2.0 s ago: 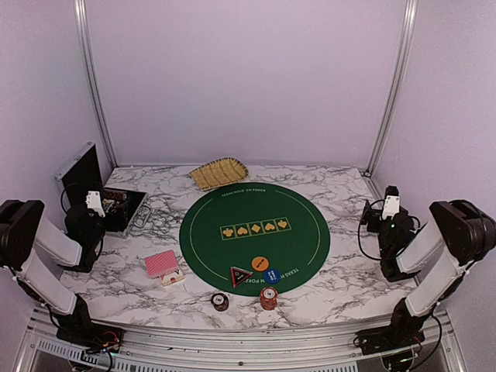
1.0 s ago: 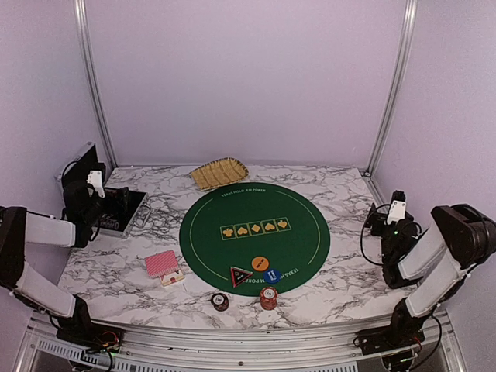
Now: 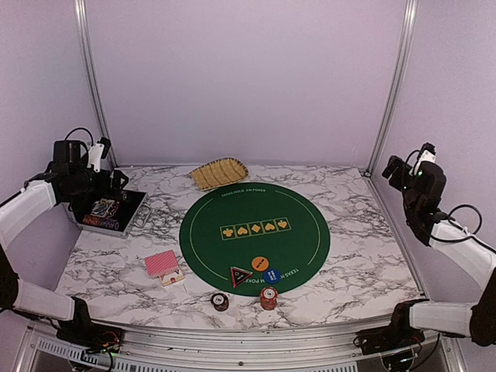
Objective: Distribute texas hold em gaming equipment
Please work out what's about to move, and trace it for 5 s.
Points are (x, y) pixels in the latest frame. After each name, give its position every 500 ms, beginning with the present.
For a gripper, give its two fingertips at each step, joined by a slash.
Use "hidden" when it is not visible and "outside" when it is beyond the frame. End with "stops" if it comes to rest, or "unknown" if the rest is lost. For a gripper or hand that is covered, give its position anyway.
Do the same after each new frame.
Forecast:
black and red triangular all-in marker: (239, 276) (239, 276) (239, 276) (239, 276) (239, 276) (239, 276) (239, 275) (225, 266) (208, 249) (194, 235) (194, 234)
robot's left gripper: (104, 175)/(127, 180) (103, 187)/(127, 191) (103, 194)/(127, 198) (104, 194)/(127, 199) (104, 191)/(126, 196) (103, 186)/(125, 192) stops
robot's right gripper: (390, 157)/(415, 172) (324, 168)/(350, 173) (253, 212)/(278, 203) (226, 271)/(243, 254) (239, 289)/(254, 270) (243, 285)/(253, 271) (241, 284)/(249, 273) (231, 274)/(235, 268) (209, 254)/(214, 250) (202, 240)/(207, 237) (202, 243)/(220, 232)

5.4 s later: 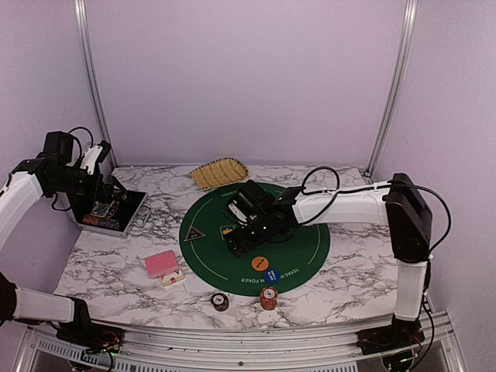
robot's right gripper: (230, 249)/(255, 235) (251, 269)/(271, 257) (253, 269)/(268, 261) (256, 260)/(265, 255) (248, 255)/(269, 244) (249, 268)/(264, 260) (254, 260)/(265, 253) (252, 238)/(270, 228) (250, 271)/(267, 262) (251, 265)/(263, 260) (255, 239)/(266, 236)

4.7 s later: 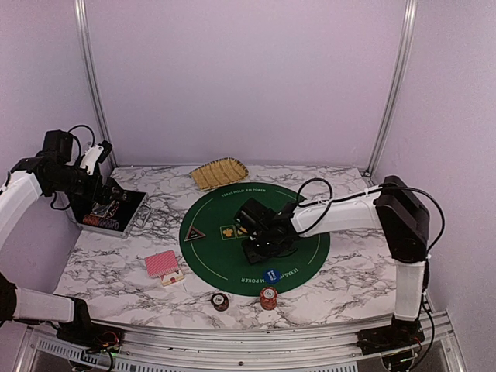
robot's right gripper: (250, 256)/(261, 252) (261, 227)/(271, 224) (262, 240)/(284, 235) (257, 247)/(275, 244) (256, 248)/(278, 246) (262, 249)/(276, 247) (261, 234)/(272, 234) (264, 209)/(273, 210) (268, 211)/(284, 211) (250, 256)/(268, 248) (255, 270)/(272, 260)

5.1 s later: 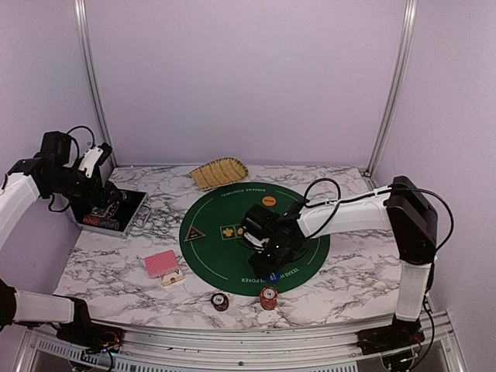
blue small blind button: (271, 276) (285, 273) (295, 272) stops
robot's right gripper: (258, 275)/(272, 264) (271, 276)/(283, 267) (286, 271)/(299, 263) (260, 262)/(288, 245) (255, 295)/(278, 274) (254, 300)/(274, 280) (255, 302)/(272, 285) (260, 299)/(271, 288) (256, 291)/(266, 281) (255, 302)/(276, 281) (261, 303)/(276, 288)

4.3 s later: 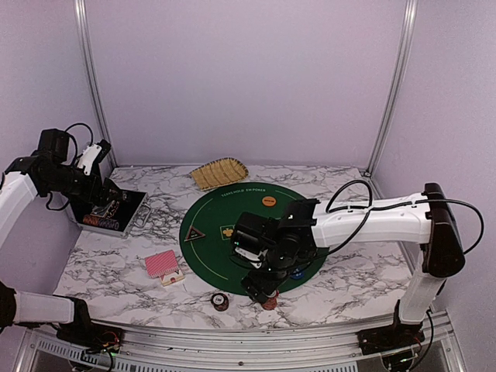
small stack of red poker chips: (270, 294) hidden hidden hidden hidden hidden (292, 208) (286, 204) (286, 204) (286, 204) hidden
robot's right gripper: (252, 299)/(275, 276) (261, 304)/(277, 288) (262, 301)/(274, 290) (263, 299)/(272, 289) (267, 252)/(278, 244) (274, 209)/(284, 205) (286, 210)/(296, 208) (281, 206)/(291, 204) (277, 205)/(295, 201) (255, 209)/(280, 197) (245, 264)/(272, 245)

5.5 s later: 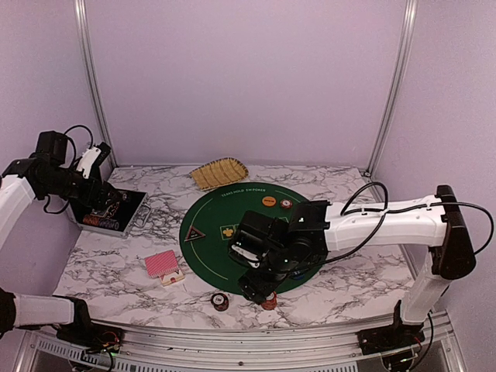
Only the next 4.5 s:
small stack of red poker chips: (268, 298) (268, 298) hidden hidden hidden hidden hidden hidden hidden (201, 258)
robot's right gripper: (245, 297)/(267, 276) (253, 304)/(273, 283) (256, 301)/(274, 285) (260, 302)/(274, 288) (261, 300)/(271, 290) (238, 282)/(248, 272) (201, 260)/(211, 253) (197, 259)/(206, 253) (193, 260)/(208, 251) (214, 254)/(233, 242)

